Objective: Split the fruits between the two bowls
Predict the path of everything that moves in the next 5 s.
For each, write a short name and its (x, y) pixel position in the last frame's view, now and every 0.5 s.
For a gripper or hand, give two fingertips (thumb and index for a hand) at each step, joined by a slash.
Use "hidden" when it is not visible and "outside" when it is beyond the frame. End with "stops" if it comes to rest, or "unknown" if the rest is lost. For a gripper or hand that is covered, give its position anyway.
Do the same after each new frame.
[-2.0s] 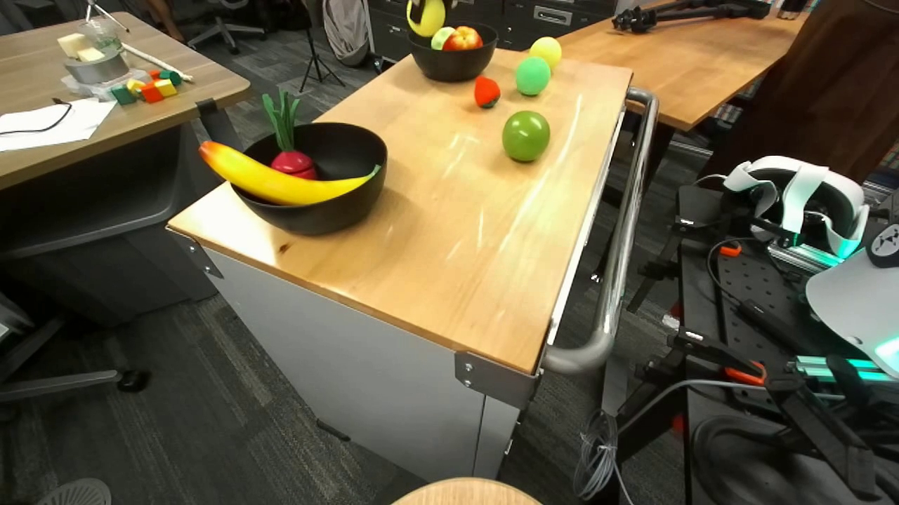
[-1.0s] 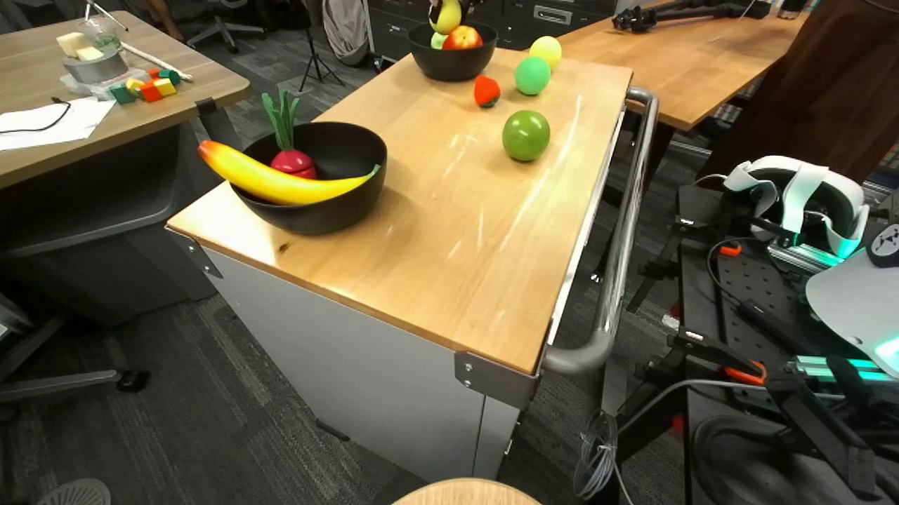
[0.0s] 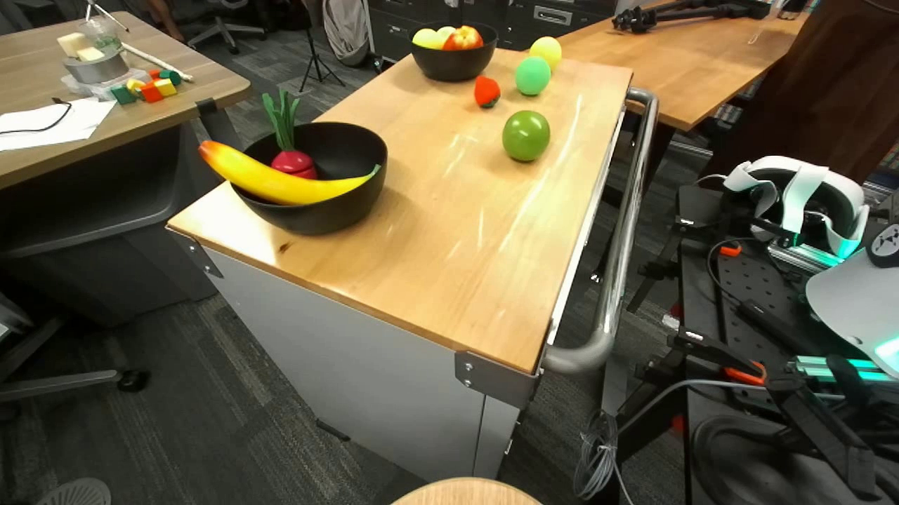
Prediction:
red strawberry: (486, 93) (486, 93) (486, 93) (481, 92) (406, 84) (334, 84) (324, 180) (336, 199) stops
gripper: (498, 26)/(458, 30) (491, 48)/(454, 55) (498, 79)/(463, 89) (498, 99)/(478, 108) (455, 80)/(436, 85) (342, 101)/(314, 105) (336, 152)/(286, 165) (385, 78)/(324, 87) (495, 13)/(453, 29) (509, 90)/(478, 118) (529, 145)/(503, 178)

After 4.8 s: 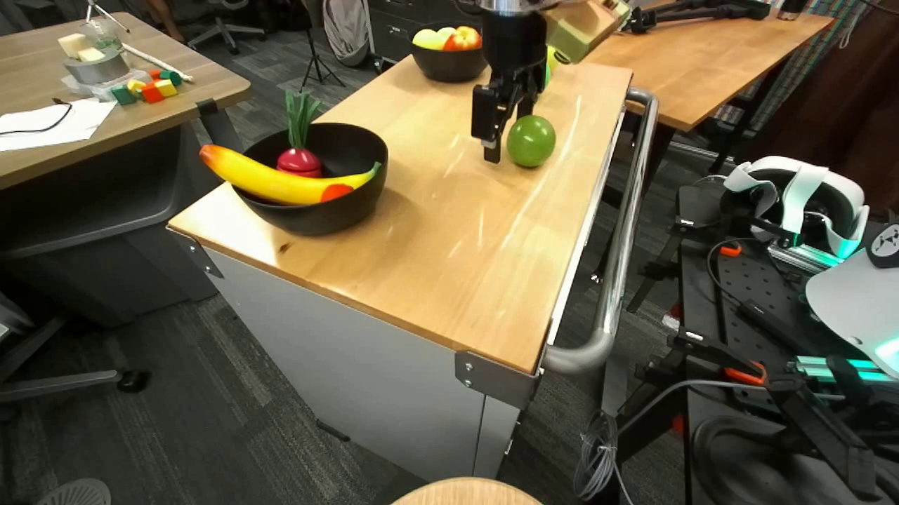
green avocado: (531, 142) (544, 143) (556, 149) (582, 160) (618, 175) stops
gripper: (521, 129)/(493, 160) (530, 146)/(504, 181) (540, 148)/(516, 185) (562, 136)/(547, 176) (582, 150)/(569, 192) (588, 167)/(577, 210) (591, 156)/(581, 200) (633, 135)/(630, 179) (637, 141)/(630, 181) (624, 149)/(617, 179) (623, 148)/(617, 176)

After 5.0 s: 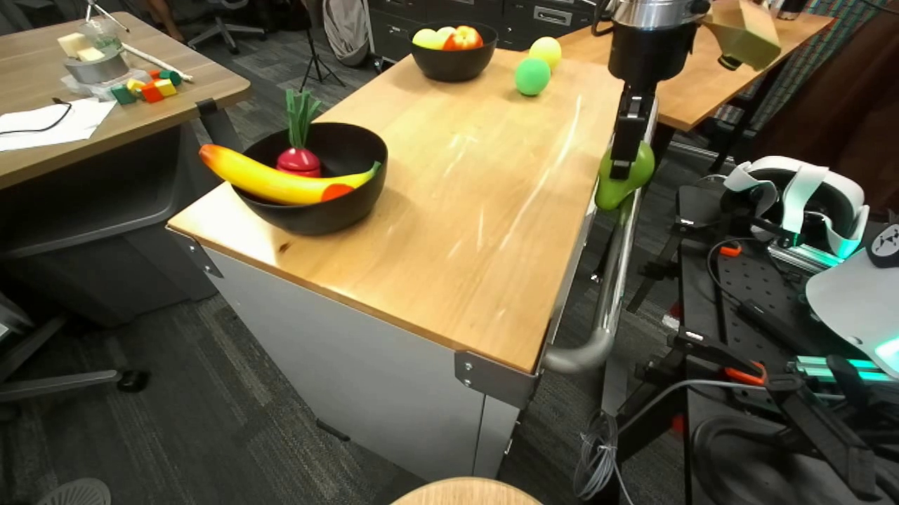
red strawberry: (336, 199) (336, 199) (336, 199) (336, 199) (318, 233) (310, 247) (311, 240) (313, 229) (341, 178) (353, 159) (357, 157)
green avocado: (624, 173) (615, 83) hidden (396, 49) (324, 106) (278, 94) (282, 116) (305, 162) (347, 132) (363, 116) (367, 114)
black bowl: (310, 178) (310, 178) (310, 178) (310, 178) (285, 209) (275, 222) (277, 216) (279, 208) (321, 160) (339, 142) (344, 140)
yellow banana: (284, 181) (284, 181) (284, 181) (284, 181) (256, 214) (244, 227) (244, 221) (244, 211) (286, 156) (305, 137) (310, 136)
red radish with green leaves: (298, 151) (298, 151) (298, 151) (298, 151) (280, 178) (276, 188) (278, 189) (278, 192) (317, 147) (334, 130) (339, 129)
gripper: (623, 148)/(617, 176) (614, 45)/(604, 54) outside (413, 36)/(380, 42) (341, 93)/(303, 109) (294, 60)/(248, 75) (291, 107)/(245, 131) (329, 157)/(293, 188) (374, 112)/(344, 137) (411, 88)/(373, 117) (488, 27)/(467, 51)

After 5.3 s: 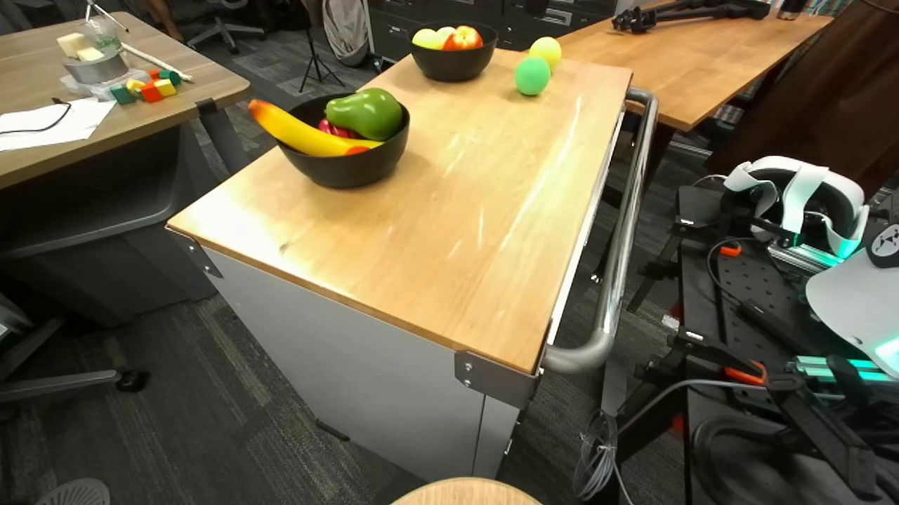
green ball: (532, 76) (532, 76) (532, 76) (532, 76) (532, 76) (532, 76) (529, 76) (525, 70) (496, 20) hidden hidden
human hand holding a controller: outside outside outside outside (853, 6)/(839, 25) (856, 20)/(834, 41) (857, 18)/(835, 39) (848, 6)/(829, 25) outside (810, 3)/(792, 20) (823, 5)/(804, 23)
gripper: outside/(532, 18) (547, 11)/(540, 31) outside/(585, 11) (591, 25)/(586, 40) (578, 26)/(568, 41) (550, 43)/(533, 61) (537, 55)/(517, 73) (526, 66)/(514, 75) outside outside outside

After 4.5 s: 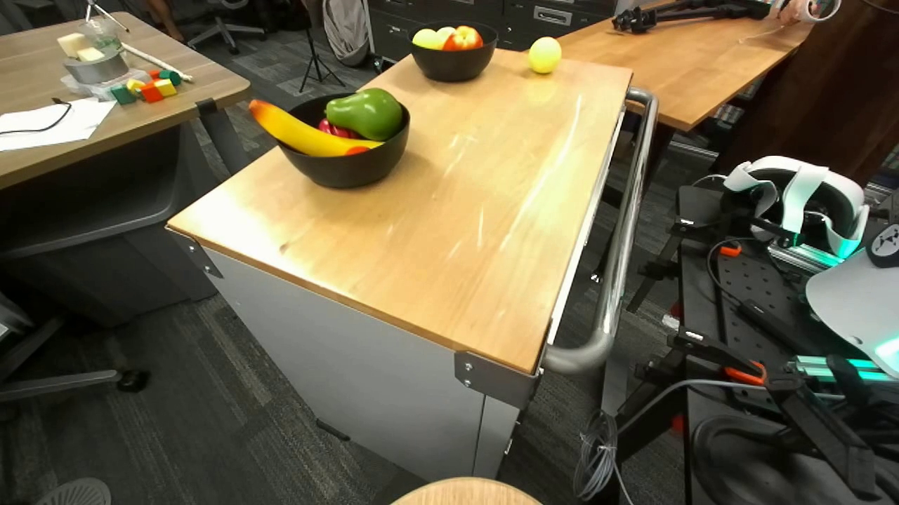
green ball: hidden hidden (468, 1) (472, 13) (475, 24) stops
human hand holding a controller: (809, 3)/(791, 20) (822, 5)/(803, 23) (833, 7)/(813, 25) outside outside outside outside (853, 4)/(839, 23) (863, 6)/(851, 25) outside outside
gripper: outside outside outside outside/(464, 1) outside outside outside/(580, 8) (572, 7)/(557, 28) (552, 32)/(539, 51) (549, 44)/(545, 52) (550, 26)/(536, 44)

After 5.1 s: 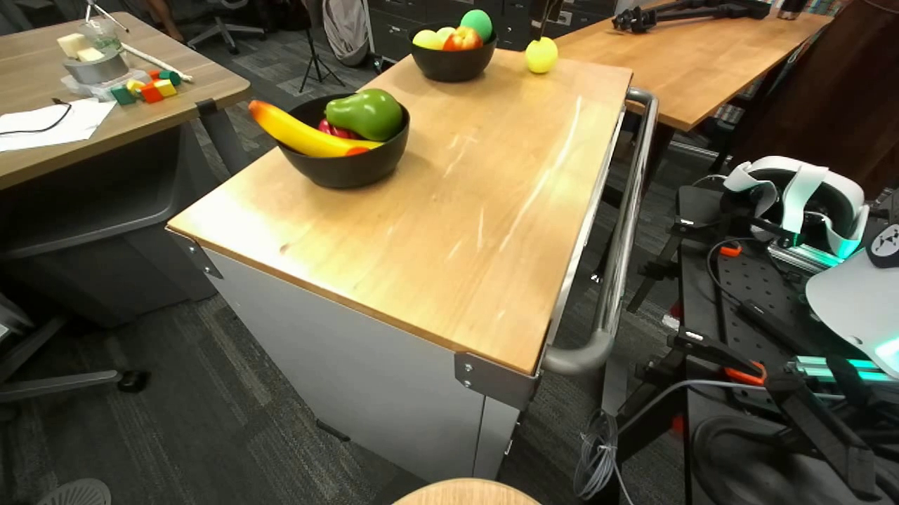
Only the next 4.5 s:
yellow ball: (541, 56) (541, 56) (541, 56) (538, 55) (497, 34) (398, 24) (337, 68) (342, 97) (340, 115) (339, 129)
human hand holding a controller: outside outside (865, 7)/(855, 27) (867, 1)/(855, 15) outside (801, 1)/(789, 17) (813, 4)/(802, 29) (823, 7)/(813, 32) outside outside
gripper: (550, 21)/(535, 40) (553, 14)/(536, 31) (551, 38)/(535, 56) (544, 52)/(535, 64) (500, 33)/(492, 40) (399, 16)/(392, 23) (333, 69)/(323, 86) (354, 88)/(345, 106) (384, 68)/(368, 100) (406, 43)/(390, 74)

